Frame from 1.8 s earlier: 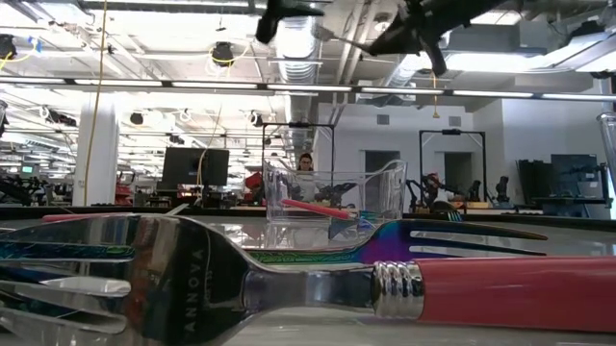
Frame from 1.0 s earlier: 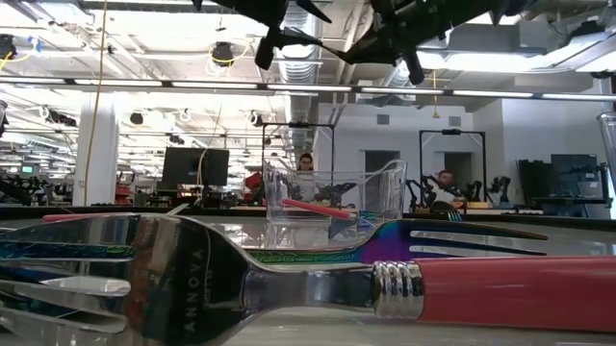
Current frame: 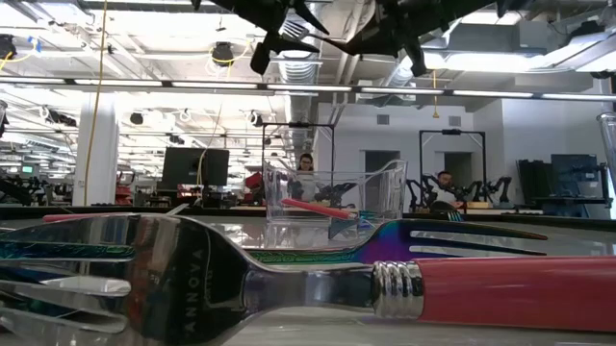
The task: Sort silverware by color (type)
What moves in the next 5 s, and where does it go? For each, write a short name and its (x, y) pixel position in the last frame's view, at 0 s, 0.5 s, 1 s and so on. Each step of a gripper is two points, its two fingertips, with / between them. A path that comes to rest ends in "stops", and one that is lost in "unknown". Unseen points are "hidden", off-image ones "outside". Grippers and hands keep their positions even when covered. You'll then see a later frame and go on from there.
silver fork: (339, 46) (338, 45) (334, 61) (328, 104) (325, 142) (331, 178) (332, 213) stops
iridescent fork: (481, 222) (481, 222) (481, 222) (481, 222) (481, 222) (481, 222) (481, 222) (482, 222) (485, 222) (487, 222) (466, 187)
robot's left gripper: (319, 50)/(326, 36) (320, 45)/(324, 37) (318, 48)/(318, 48) (319, 102)/(319, 102) (332, 147)/(332, 147) (333, 157)/(332, 160) (305, 99)/(309, 101) (232, 21)/(239, 15) (218, 52)/(226, 44) (227, 47)/(235, 37) (198, 27)/(204, 14)
robot's right gripper: (348, 49)/(349, 50) (348, 47)/(348, 48) (343, 39)/(349, 50) (393, 12)/(401, 35) (410, 21)/(417, 47) (408, 25)/(416, 52) (412, 64)/(425, 84) (443, 169)/(465, 171) (456, 224)/(478, 224) (477, 234)/(478, 234) (481, 198)/(481, 198)

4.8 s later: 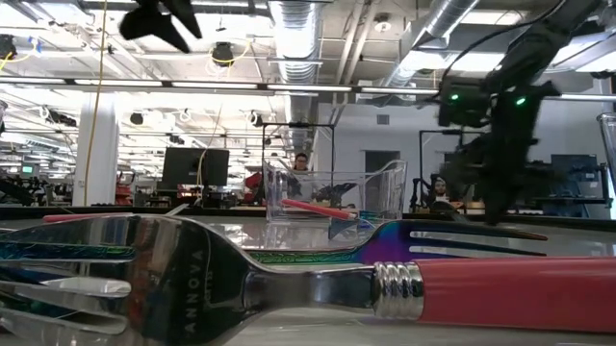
iridescent fork: (489, 222) (431, 135) (385, 81) (360, 79) (348, 77) (329, 71) hidden hidden hidden hidden hidden
robot's left gripper: (196, 48)/(202, 38) (252, 29)/(258, 9) (325, 69)/(333, 48) (332, 84)/(343, 66) (339, 72)/(340, 71) (320, 64)/(320, 64) outside outside outside outside (285, 25)/(282, 10)
robot's right gripper: (494, 226)/(495, 226) (422, 117)/(422, 117) (370, 78)/(370, 78) (350, 71)/(351, 71) (346, 74)/(346, 74) (344, 53)/(353, 70) (343, 47)/(354, 68) (321, 45)/(332, 69) (325, 44)/(335, 68) (325, 31)/(331, 60) (358, 63)/(367, 93)

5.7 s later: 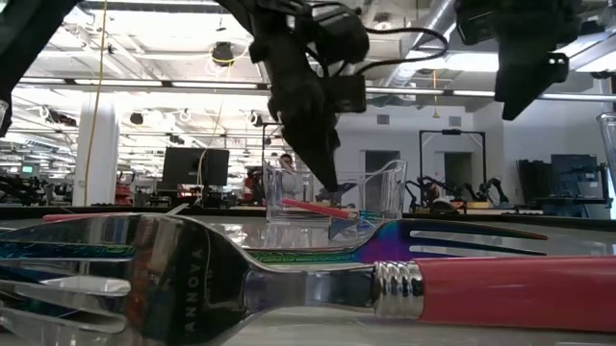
pink-handled fork: (330, 211) (321, 208) (313, 185) (340, 103) (360, 80) (401, 66) (450, 56) hidden hidden hidden hidden
iridescent fork: (350, 222) (345, 222) (337, 222) (331, 221) stops
robot's left gripper: (340, 187)/(330, 186) (329, 220)/(318, 226) (298, 188)/(296, 188) (325, 120)/(325, 119) (358, 93)/(360, 92) (357, 92)/(363, 88) (303, 75)/(306, 60) (241, 105)/(247, 94) (184, 156)/(188, 153) (143, 182)/(142, 185) (149, 190)/(151, 191)
robot's right gripper: (499, 103)/(507, 121) (492, 111)/(501, 124) (477, 117)/(487, 128) (402, 75)/(423, 92) (386, 55)/(406, 74) (388, 64)/(389, 65) (531, 30)/(531, 32) outside outside outside outside

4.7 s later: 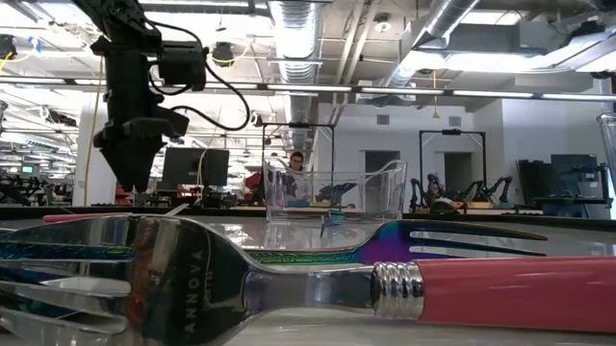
pink-handled fork: (117, 216) (117, 216) (121, 216) (182, 170) (257, 113) (328, 62) (329, 63) (331, 62) hidden hidden hidden
robot's left gripper: (136, 188)/(137, 189) (138, 207)/(139, 210) (129, 224)/(129, 226) (167, 193)/(167, 192) (289, 70)/(289, 67) (336, 61)/(337, 59) (337, 62)/(338, 61) (337, 61)/(339, 58) (309, 51)/(312, 37) (311, 65)/(313, 51) (322, 76)/(324, 60)
robot's right gripper: outside outside outside outside outside outside/(359, 18) (341, 32)/(354, 45) (348, 35)/(349, 35) outside outside outside

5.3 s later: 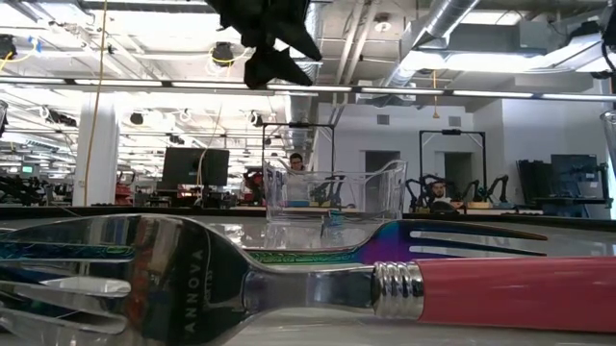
iridescent fork: (331, 221) (331, 221) (331, 221) (312, 221) (265, 19) hidden hidden hidden hidden hidden hidden
robot's left gripper: (317, 80)/(320, 63) (307, 166)/(323, 153) (322, 214)/(344, 208) (318, 224)/(319, 224) (303, 36)/(303, 36) outside outside outside outside outside outside
robot's right gripper: outside outside outside outside outside outside outside outside outside (538, 75)/(472, 131) outside/(522, 249)

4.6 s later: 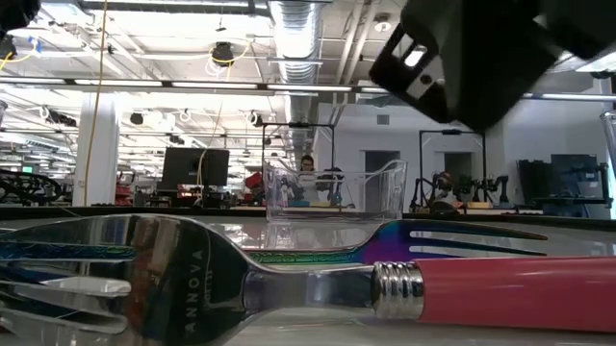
pink-handled fork: (308, 286) (304, 288) (308, 290) (342, 112) hidden hidden hidden hidden hidden hidden hidden
iridescent fork: (273, 251) (273, 251) (273, 251) (288, 245) (294, 243) stops
dark metal fork: (294, 300) (294, 300) (294, 313) (305, 278) (310, 263) stops
robot's left gripper: outside outside outside outside outside outside (34, 59)/(20, 29) (126, 60)/(125, 32) (159, 39)/(159, 5) (153, 34)/outside (158, 37)/(154, 5)
robot's right gripper: (574, 60)/(481, 128) outside/(523, 254) outside (489, 199)/(480, 200) outside outside outside outside outside outside outside

